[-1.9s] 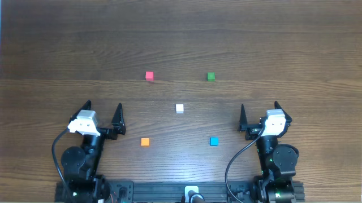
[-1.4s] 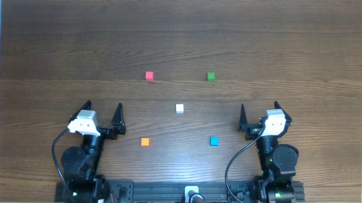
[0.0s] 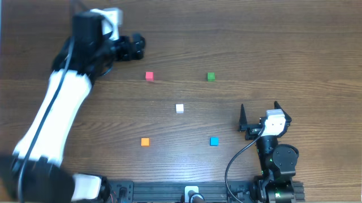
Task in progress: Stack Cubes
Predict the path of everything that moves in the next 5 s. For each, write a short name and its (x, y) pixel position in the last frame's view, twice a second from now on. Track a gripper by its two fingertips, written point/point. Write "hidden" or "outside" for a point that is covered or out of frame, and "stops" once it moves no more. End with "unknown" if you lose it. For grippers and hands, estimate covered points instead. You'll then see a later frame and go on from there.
robot's left gripper: (120, 43)/(147, 41) (137, 66)/(160, 65) (138, 74)/(159, 74) (140, 73)/(155, 73) (144, 74)/(154, 74) (147, 74)/(152, 74) (151, 83)/(156, 83) (184, 99)/(190, 99) (178, 101)/(184, 101) stops

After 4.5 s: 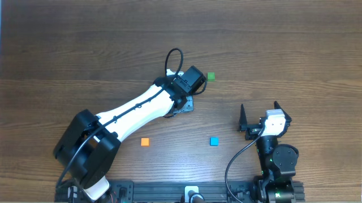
robot's left gripper: (175, 103)/(181, 103) (177, 104)/(183, 103) (178, 103)/(184, 102) (177, 104)/(183, 103) (176, 104)/(182, 103) (176, 104)/(183, 103) (167, 104)/(191, 102) (154, 98)/(183, 93) (116, 138)/(142, 130) (136, 138)/(162, 134) (133, 139)/(159, 136)

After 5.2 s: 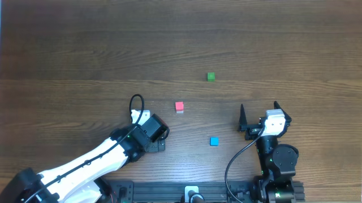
robot's left gripper: (133, 138)/(159, 136) (136, 137)/(158, 137) (140, 137)/(153, 137) (143, 138)/(149, 138) (146, 134)/(152, 134) (170, 101)/(177, 101) (175, 101)/(181, 101) stops

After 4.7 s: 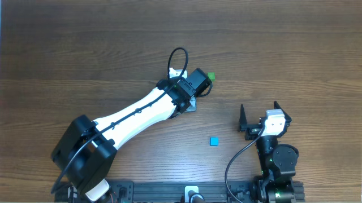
robot's left gripper: (176, 101)/(182, 100) (176, 101)/(182, 100) (167, 101)/(191, 99) (165, 85)/(193, 81) (132, 61)/(165, 53) (54, 54)/(90, 41) (69, 85)/(103, 84) (75, 101)/(106, 99) (84, 102)/(113, 102) (87, 101)/(116, 103) (87, 101)/(116, 103)

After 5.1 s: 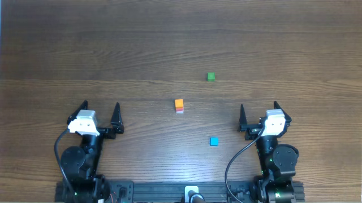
robot's right gripper: (243, 105)/(273, 102) (240, 103)/(269, 100) (224, 64)/(253, 62) (194, 73)/(219, 72) (201, 73)/(225, 75) (202, 71)/(226, 72) (204, 78)/(223, 78) (205, 78)/(220, 77) (209, 78)/(215, 78) (208, 82)/(213, 82) (183, 94)/(189, 94)

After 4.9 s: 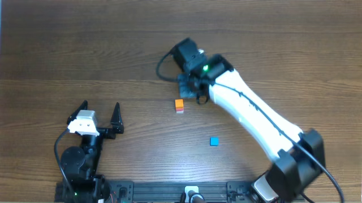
robot's right gripper: (189, 89)/(195, 88) (177, 102)/(182, 102) (178, 100)/(183, 99) (178, 100)/(184, 100) (178, 100)/(183, 100) (178, 100)/(183, 100) (178, 100)/(183, 100) (178, 101)/(183, 101) (171, 102)/(191, 101) (175, 98)/(203, 97) (203, 112)/(232, 113)

